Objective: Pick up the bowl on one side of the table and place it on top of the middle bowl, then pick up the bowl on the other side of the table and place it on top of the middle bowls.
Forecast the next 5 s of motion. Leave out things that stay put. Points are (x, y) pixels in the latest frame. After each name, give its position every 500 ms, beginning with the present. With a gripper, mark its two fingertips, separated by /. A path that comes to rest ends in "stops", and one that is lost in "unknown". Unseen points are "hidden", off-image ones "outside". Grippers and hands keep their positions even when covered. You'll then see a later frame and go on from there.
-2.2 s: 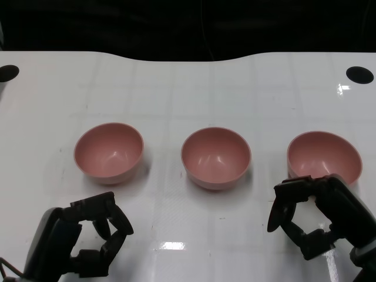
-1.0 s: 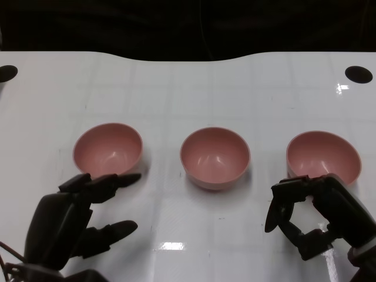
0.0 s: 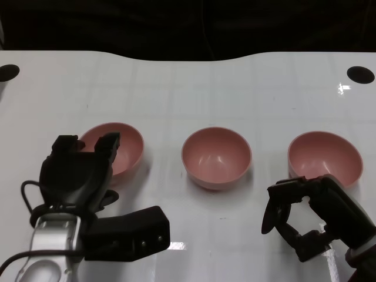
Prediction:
pink bowl: (109, 153) (104, 153) (101, 152) (123, 143) (159, 130) (194, 116) (203, 130) (212, 144) (219, 156) stops
left gripper: (119, 196)/(116, 142) (120, 197)/(124, 157) (121, 191)/(127, 160) (140, 179)/(147, 152) (170, 168)/(179, 140) (200, 157)/(211, 129) (210, 168)/(224, 128) (220, 178)/(237, 127) (228, 187)/(247, 126) (228, 189)/(244, 129) (229, 196)/(246, 147)
right gripper: (275, 223)/(263, 234) (274, 223)/(262, 235) (275, 225)/(262, 235) (275, 226)/(263, 237) (276, 227)/(263, 238) (276, 228)/(264, 240) stops

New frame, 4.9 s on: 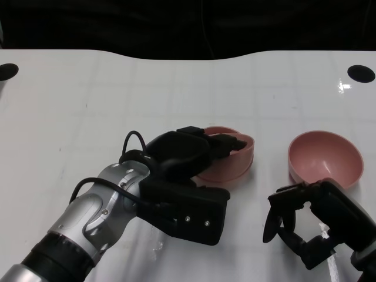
left gripper: (230, 195)/(246, 145) (228, 200)/(244, 157) (227, 198)/(244, 159) (232, 196)/(250, 139) (226, 194)/(245, 124) (208, 188)/(225, 107) (186, 196)/(200, 111) (155, 198)/(167, 144) (138, 207)/(151, 180) (125, 220)/(140, 217) (115, 230)/(131, 245)
right gripper: (278, 229)/(264, 242) (278, 229)/(264, 243) (278, 229)/(264, 243) (278, 229)/(264, 242) (278, 230)/(264, 243) (277, 231)/(264, 244) (277, 231)/(264, 244) (275, 230)/(263, 243) (277, 223)/(260, 222) (279, 215)/(257, 196) (282, 209)/(258, 175)

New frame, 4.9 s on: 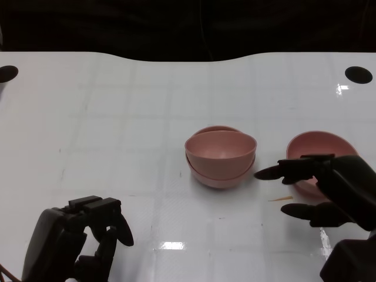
pink bowl: (324, 163) (326, 163) (328, 163) (330, 161) (331, 154) (317, 139) (284, 110) (248, 105) (239, 119) (230, 133) (223, 145)
right gripper: (281, 209)/(254, 175) (288, 206)/(273, 172) (296, 203)/(291, 170) (303, 199)/(306, 166) (309, 191)/(307, 158) (309, 176)/(296, 151) (277, 151)/(266, 126) (252, 143)/(239, 119) (246, 150)/(228, 123) (240, 156)/(217, 126) (236, 163)/(208, 127)

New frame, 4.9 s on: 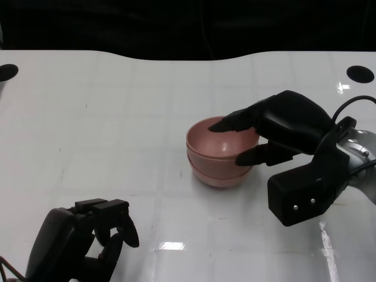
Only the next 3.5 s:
right gripper: (236, 162)/(208, 129) (238, 167)/(206, 122) (248, 197)/(213, 153) (252, 206)/(216, 164) (252, 200)/(216, 155) (260, 209)/(226, 157) (268, 238)/(237, 186) (274, 223)/(253, 218)

